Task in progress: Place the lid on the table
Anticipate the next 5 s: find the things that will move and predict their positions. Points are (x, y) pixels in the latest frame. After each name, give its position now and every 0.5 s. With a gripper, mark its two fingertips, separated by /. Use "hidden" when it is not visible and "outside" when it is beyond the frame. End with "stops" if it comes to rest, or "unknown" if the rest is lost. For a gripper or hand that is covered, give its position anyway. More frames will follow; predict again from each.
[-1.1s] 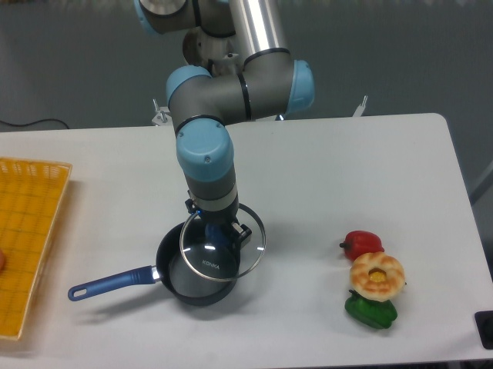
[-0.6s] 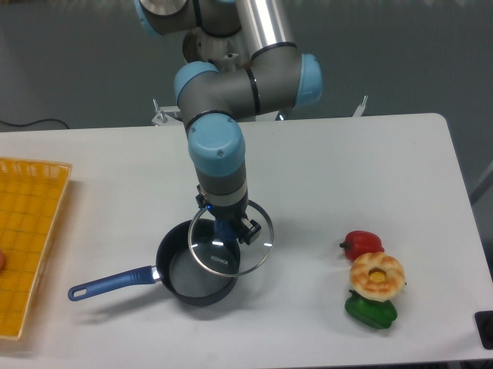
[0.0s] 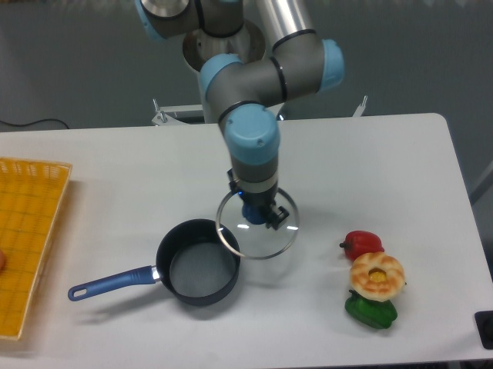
glass lid with blue knob: (257, 222) (289, 211) (310, 210) (313, 209) (312, 211) (306, 213) (298, 212) (293, 212) (291, 213) (290, 215) (289, 217)
gripper: (268, 223)/(249, 205) (301, 210)/(283, 191) (323, 210)/(305, 192) (325, 210)/(307, 192) (324, 215)/(307, 197) (318, 215)/(301, 197) (309, 212)/(292, 194) (304, 213)/(287, 194) (303, 215)/(287, 197) (300, 219)/(284, 201) (300, 219)/(284, 201)

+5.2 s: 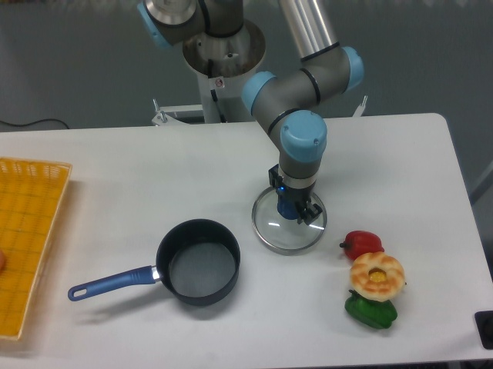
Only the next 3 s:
gripper: (300, 219)/(284, 201) (300, 219)/(283, 201) (299, 220)/(283, 202) (300, 221)/(282, 201) (303, 222)/(280, 198) (308, 222)/(283, 195) (327, 220)/(299, 193)

